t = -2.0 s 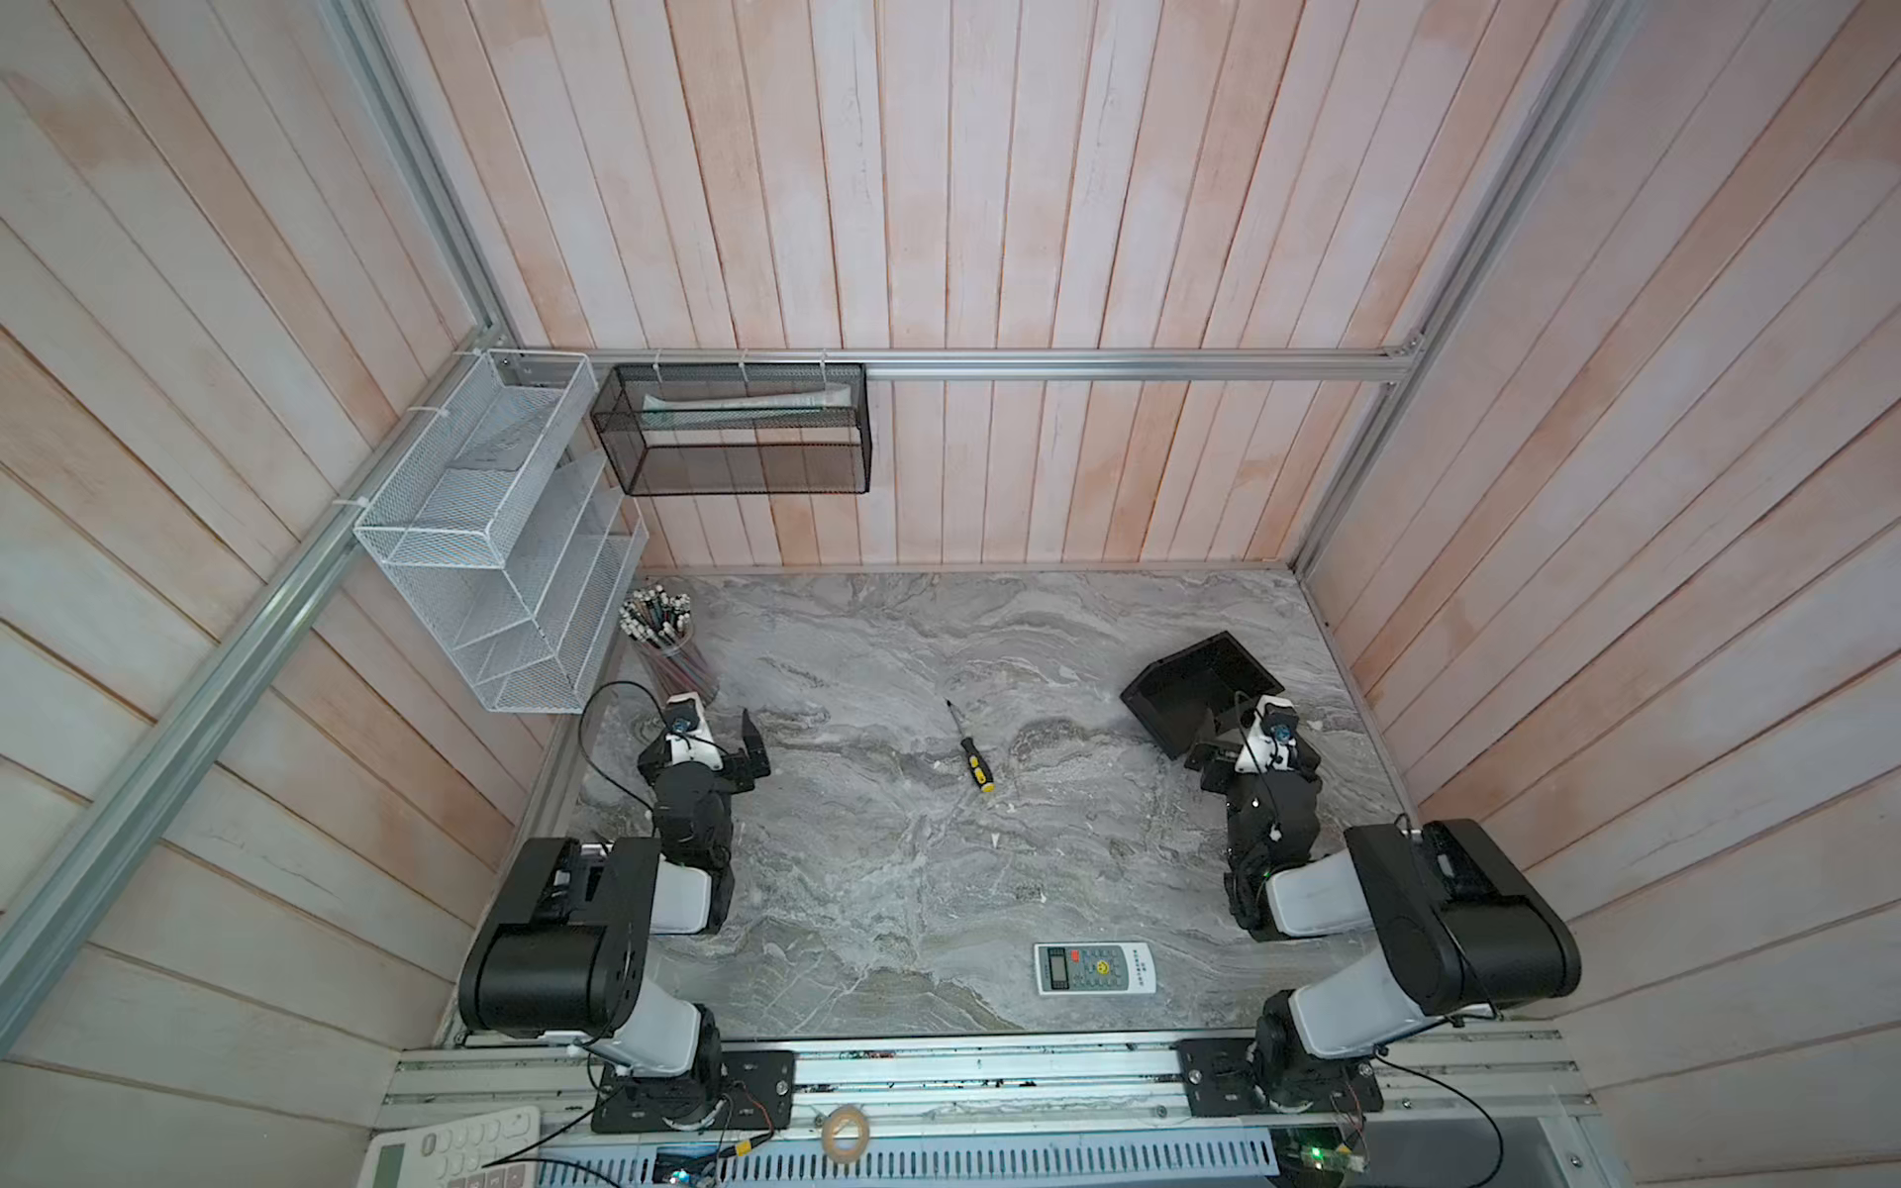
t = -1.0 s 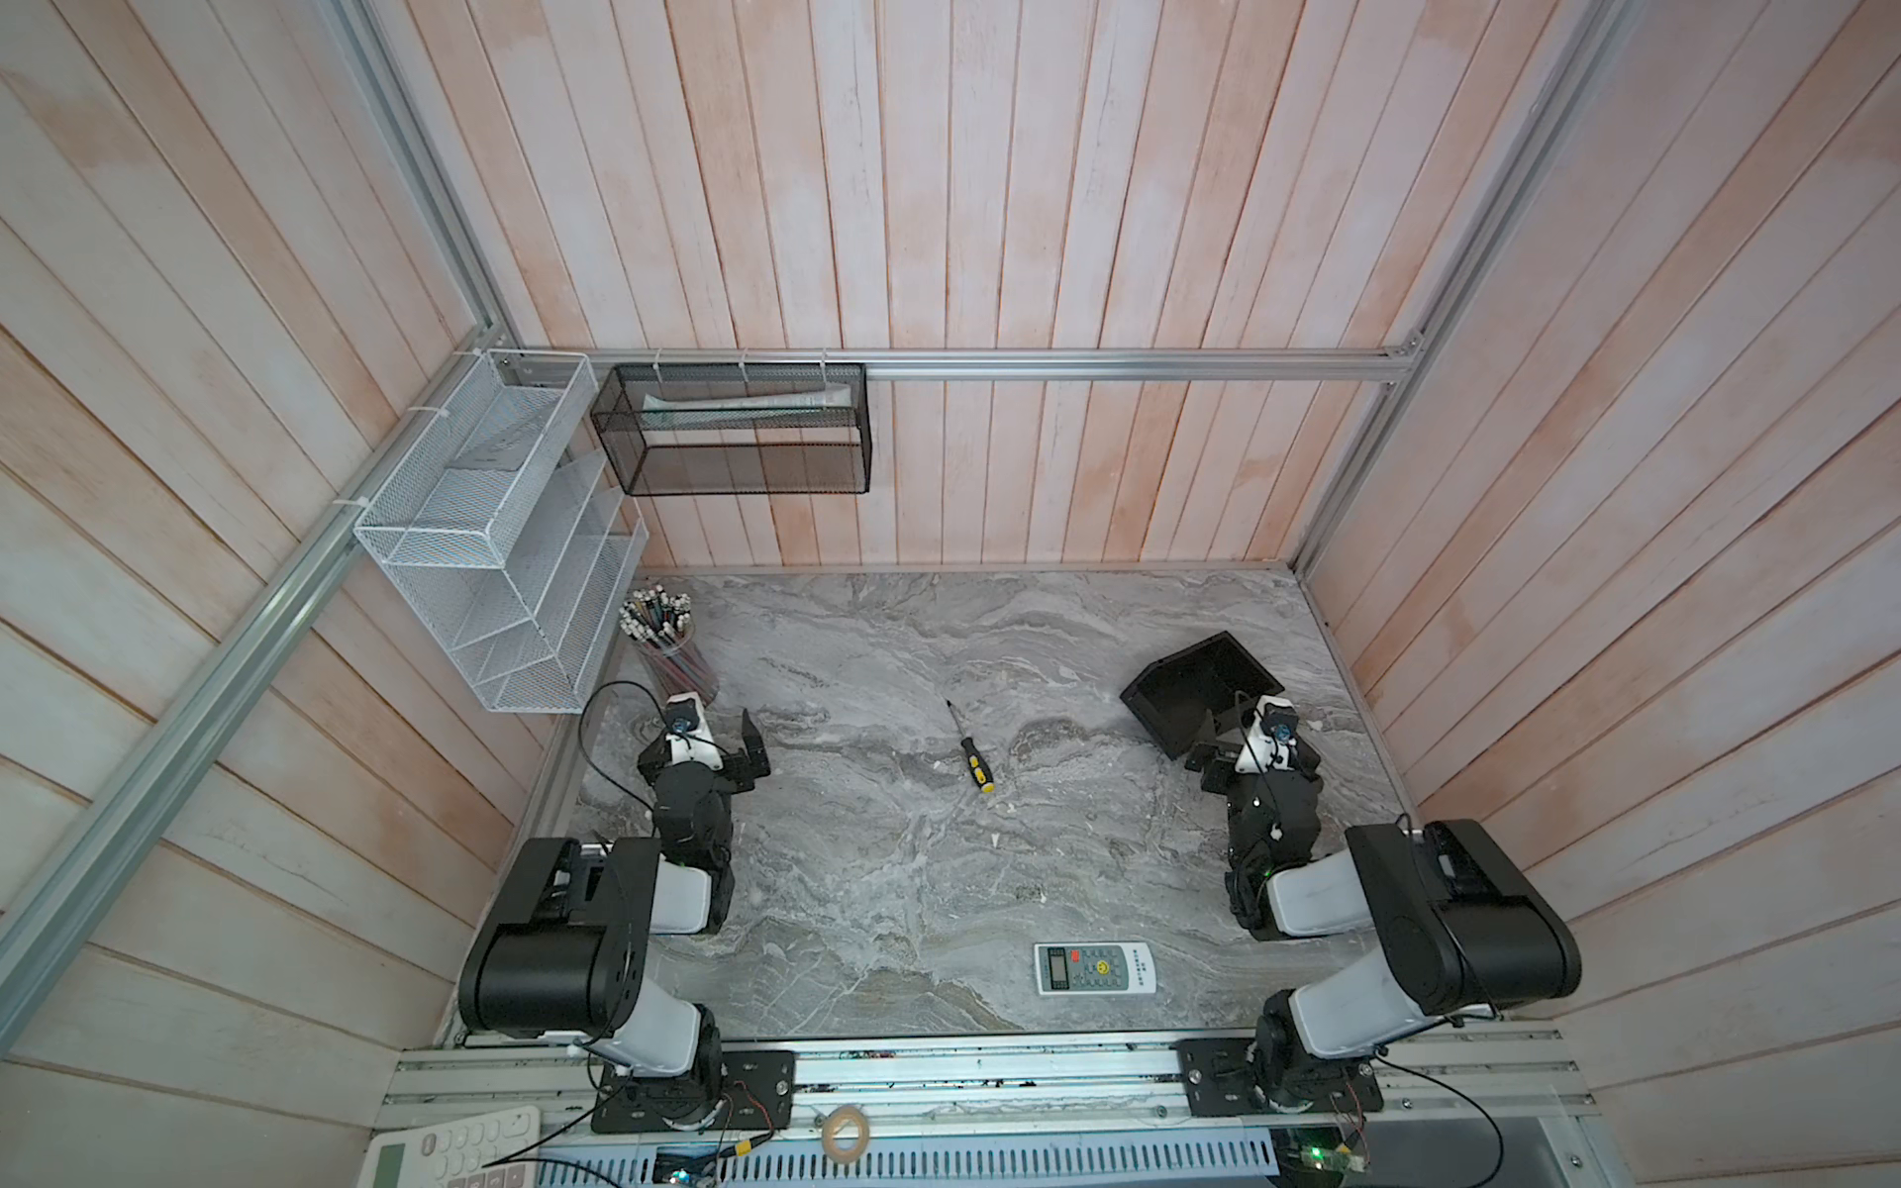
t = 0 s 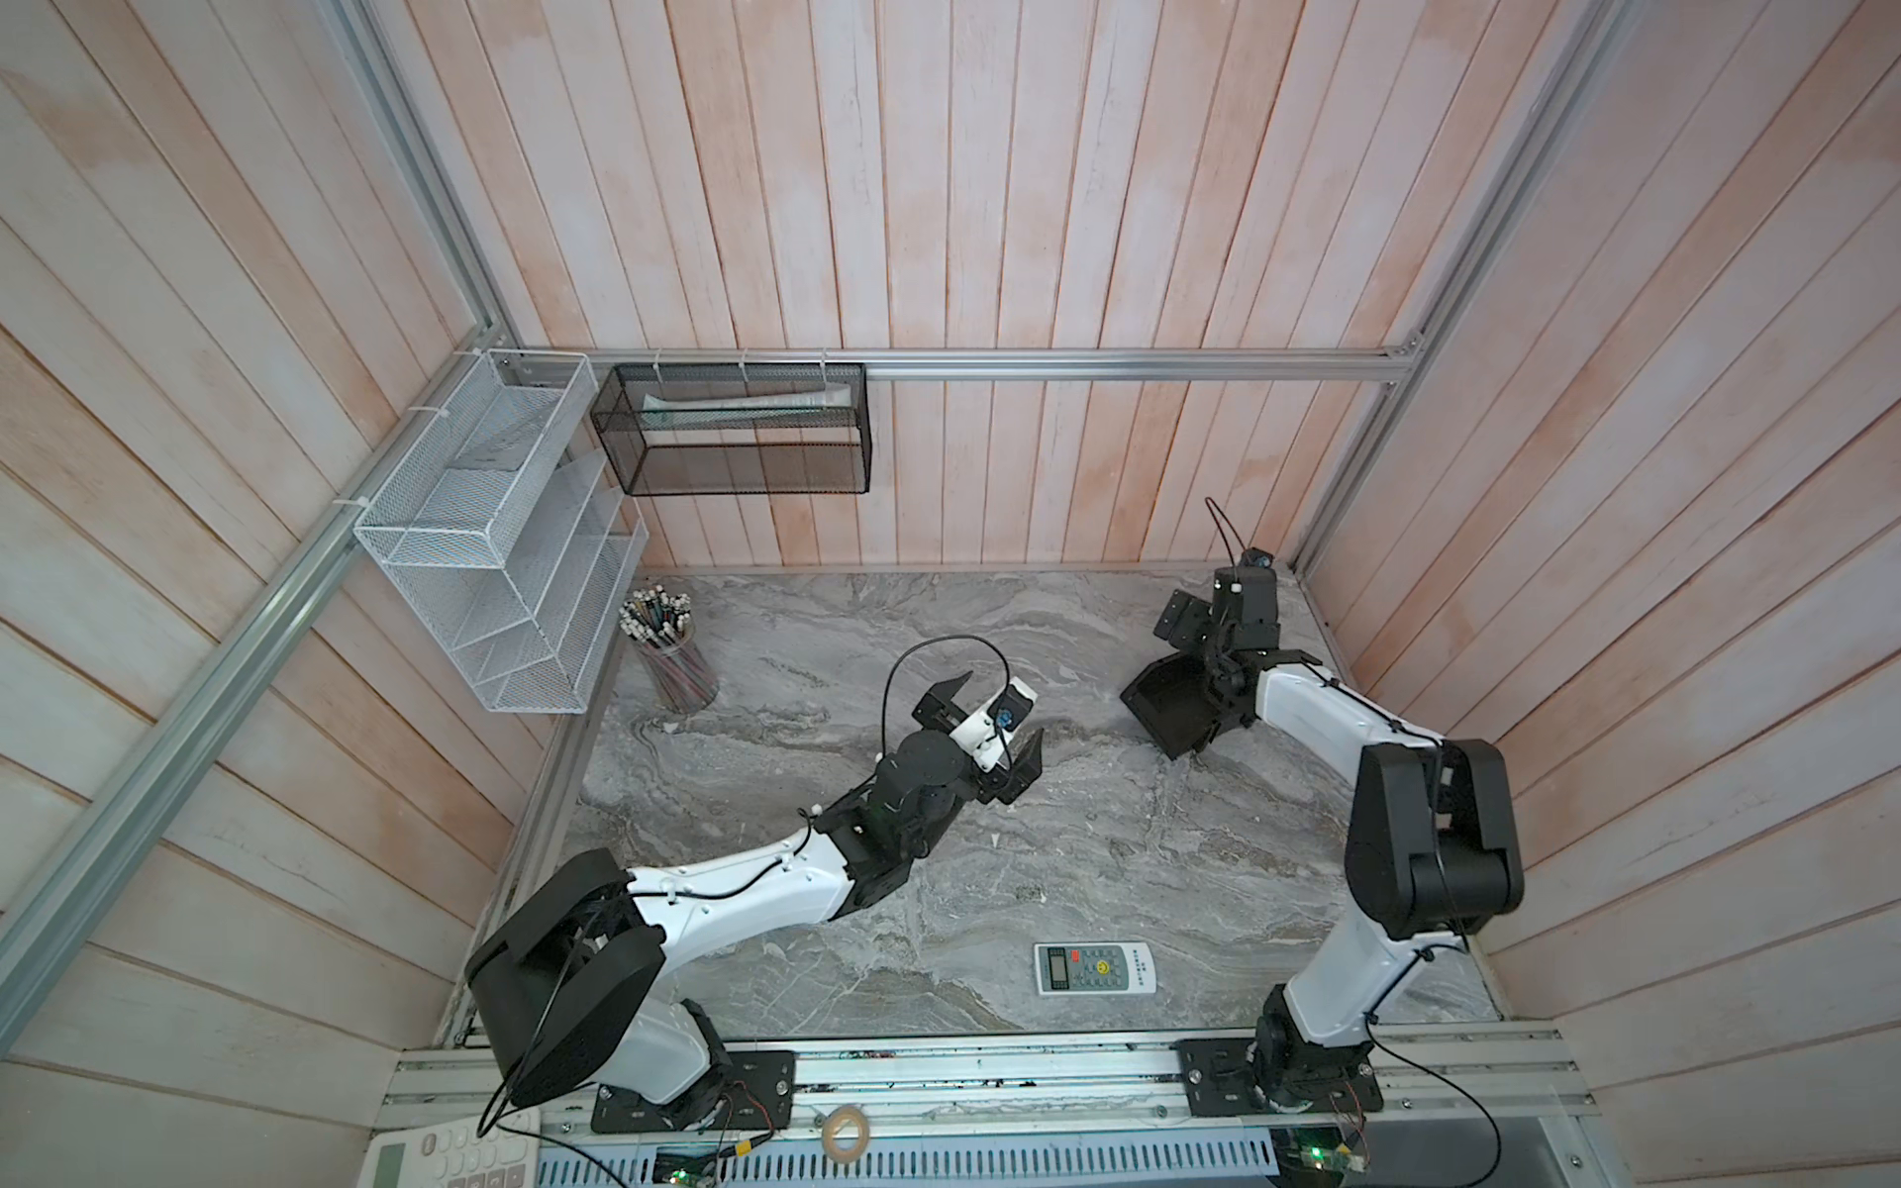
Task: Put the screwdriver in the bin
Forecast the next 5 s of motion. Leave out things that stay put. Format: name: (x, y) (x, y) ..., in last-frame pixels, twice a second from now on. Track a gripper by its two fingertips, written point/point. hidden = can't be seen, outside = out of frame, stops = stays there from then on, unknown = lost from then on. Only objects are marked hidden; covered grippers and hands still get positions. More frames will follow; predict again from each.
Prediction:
black plastic bin: (1200, 692) (1200, 698) (1203, 707) (1200, 707) (1194, 692) (1084, 695) (1058, 695) stops
robot's left gripper: (973, 675)/(1038, 730) (986, 681)/(1045, 743) (976, 714)/(1029, 778) (969, 720)/(1023, 785) (963, 715)/(1019, 777) (897, 697)/(967, 738) (865, 695)/(941, 726) (819, 687)/(887, 693) stops
robot's right gripper: (1172, 607)/(1232, 631) (1149, 608)/(1190, 630) (1162, 611)/(1210, 635) (1168, 659)/(1216, 681) (1148, 669)/(1162, 673) (1043, 692)/(1051, 691) (1002, 696)/(1033, 693) (944, 721)/(980, 711) (959, 767)/(984, 760) stops

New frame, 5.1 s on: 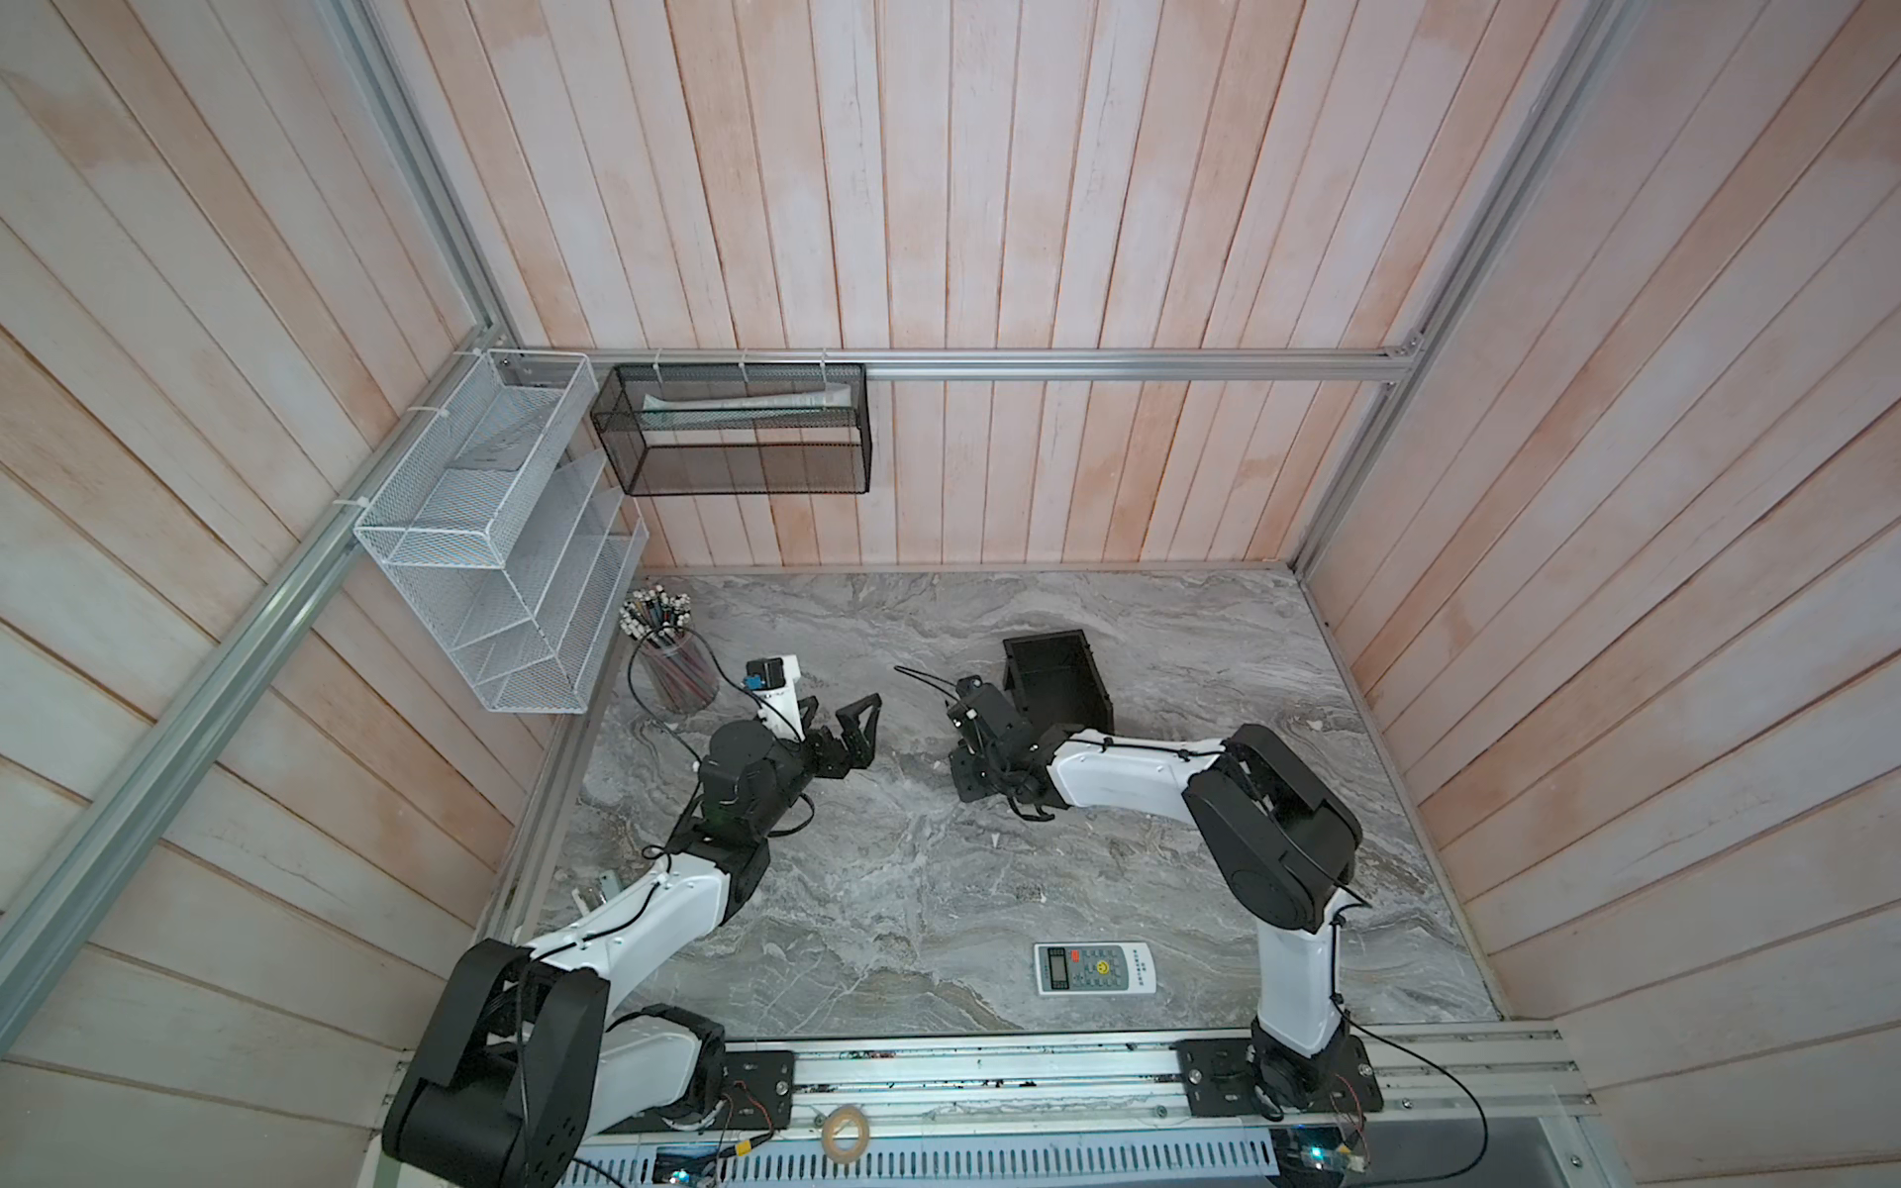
black plastic bin: (1058, 695) (1058, 695) (1058, 695) (1058, 695) (1058, 695) (1049, 692) (1026, 684) (1013, 679) stops
robot's left gripper: (817, 700)/(878, 699) (818, 699)/(879, 699) (829, 700)/(888, 704) (875, 703)/(934, 722) (930, 714)/(987, 749) (935, 721)/(991, 759) (921, 709)/(981, 749) (897, 705)/(963, 734) stops
robot's right gripper: (965, 766)/(980, 762) (971, 767)/(987, 762) (975, 731)/(992, 724) (1057, 665)/(1076, 659) (1065, 712)/(1081, 703) (1040, 710)/(1053, 700) (1014, 693)/(1026, 682) (1005, 697)/(1016, 685) (1013, 680)/(1023, 668) (1005, 687)/(1015, 675) (1002, 693)/(1014, 679)

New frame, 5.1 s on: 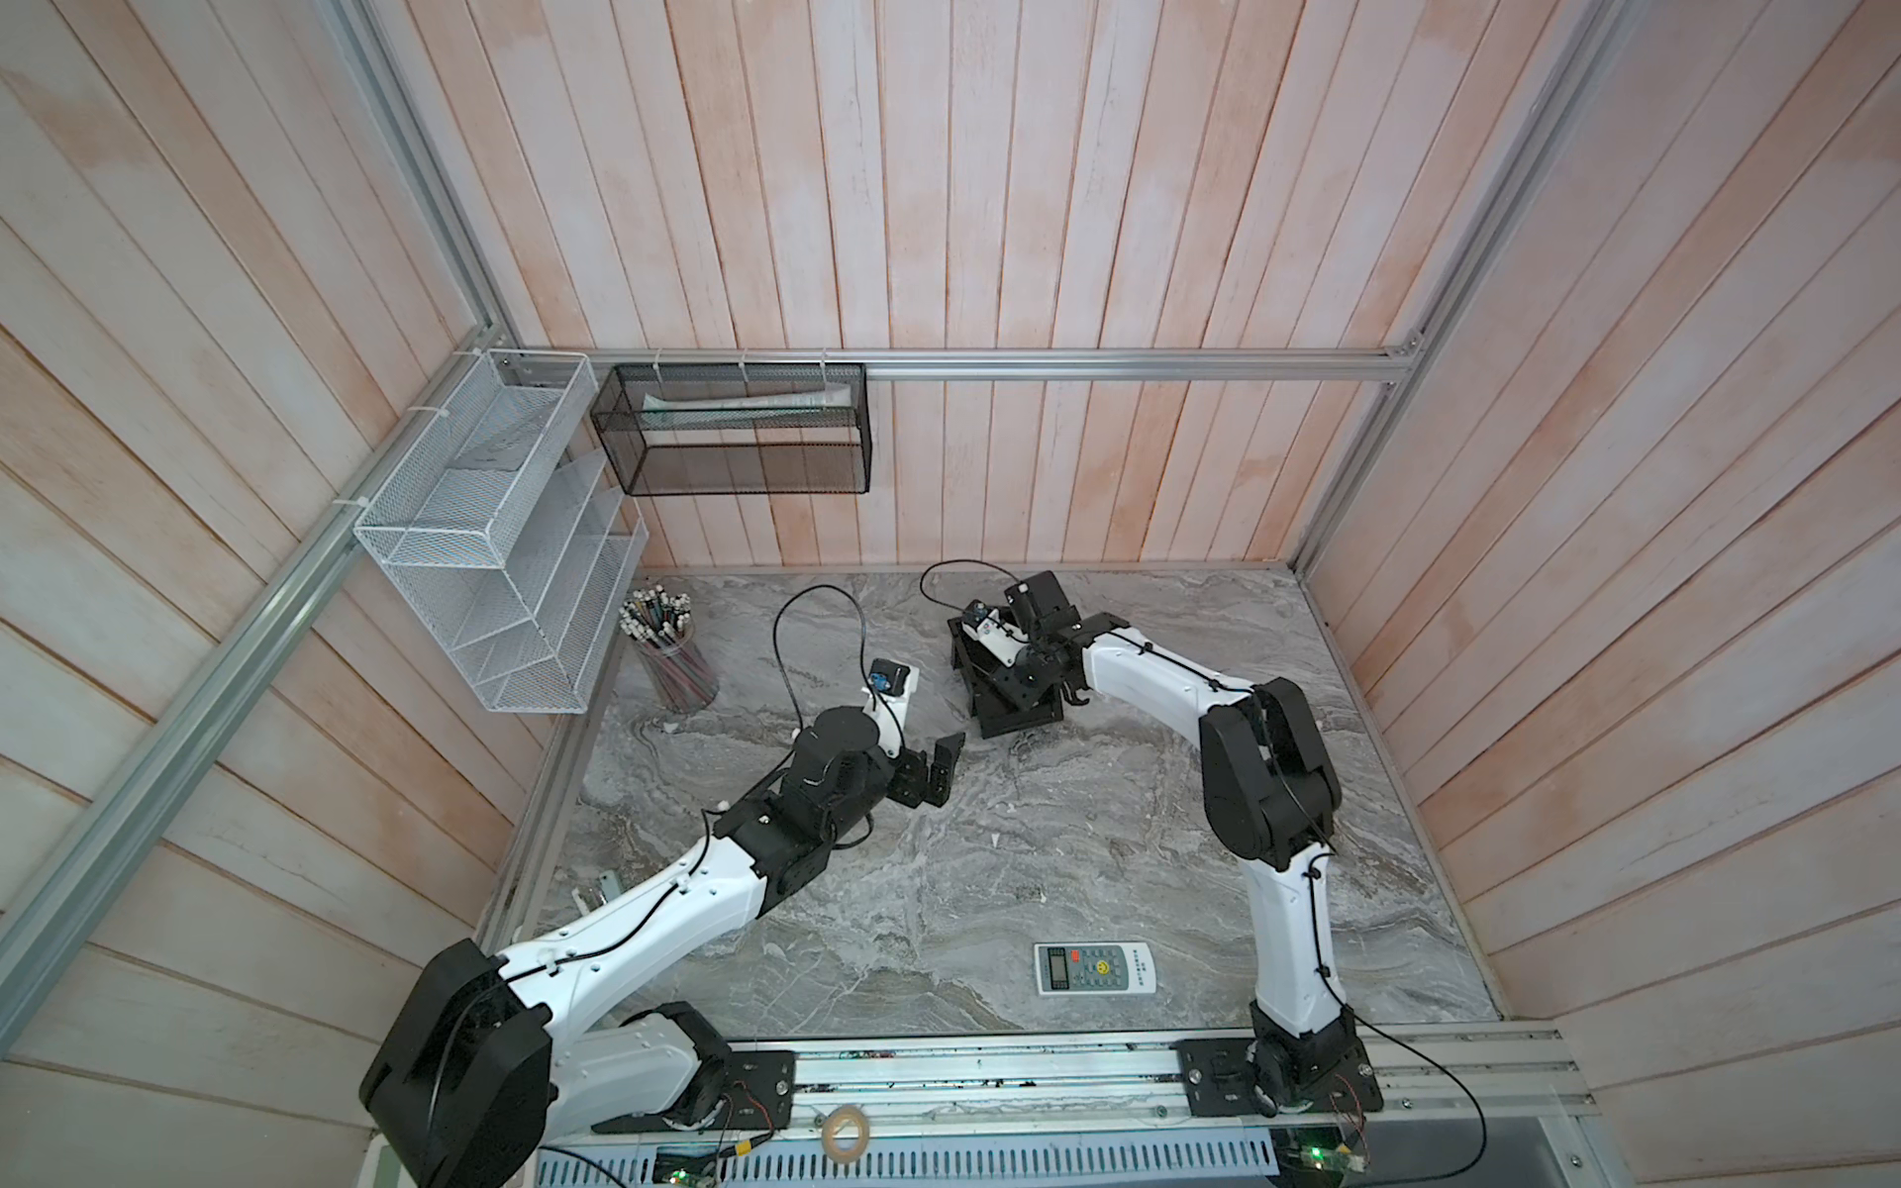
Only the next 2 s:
robot's left gripper: (891, 712)/(962, 739) (854, 681)/(930, 701) (677, 728)/(758, 707) (632, 764)/(708, 734) (670, 725)/(745, 709)
robot's right gripper: (997, 687)/(1015, 666) (1018, 652)/(1077, 618) (1191, 689)/(1268, 708) (1227, 727)/(1304, 755) (1239, 710)/(1318, 737)

